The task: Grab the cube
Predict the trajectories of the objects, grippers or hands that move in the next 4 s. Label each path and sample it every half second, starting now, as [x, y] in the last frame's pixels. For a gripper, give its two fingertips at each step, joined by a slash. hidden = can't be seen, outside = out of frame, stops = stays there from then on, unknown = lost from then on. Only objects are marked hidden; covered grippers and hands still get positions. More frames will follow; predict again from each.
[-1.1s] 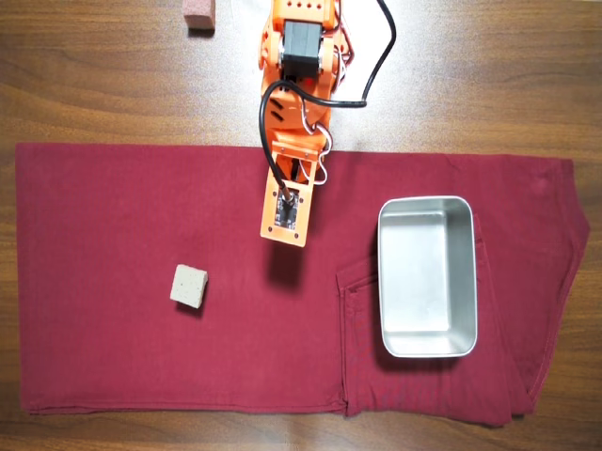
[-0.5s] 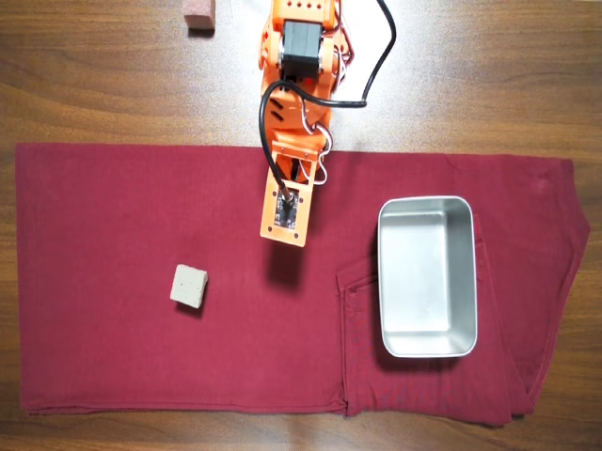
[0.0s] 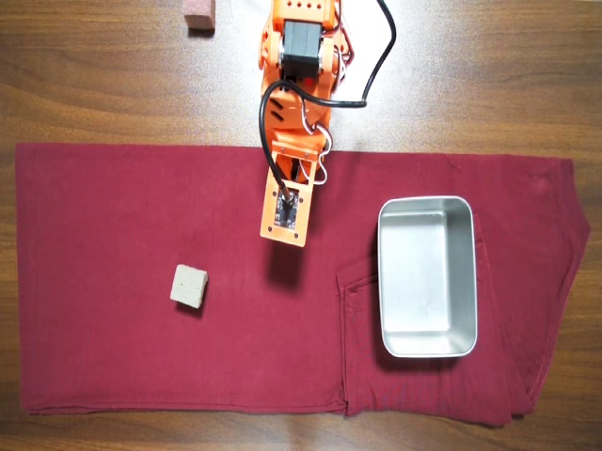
beige cube: [189, 286] [189, 286] [189, 286] hidden hidden hidden [404, 242] stops
orange robot gripper: [288, 205]/[295, 206] [206, 250]/[264, 259] [158, 280]/[209, 296] [173, 284]/[202, 293] [364, 260]/[395, 259] [393, 258]/[438, 253] [321, 252]/[337, 251] [294, 224]/[302, 225] [292, 210]/[299, 211]

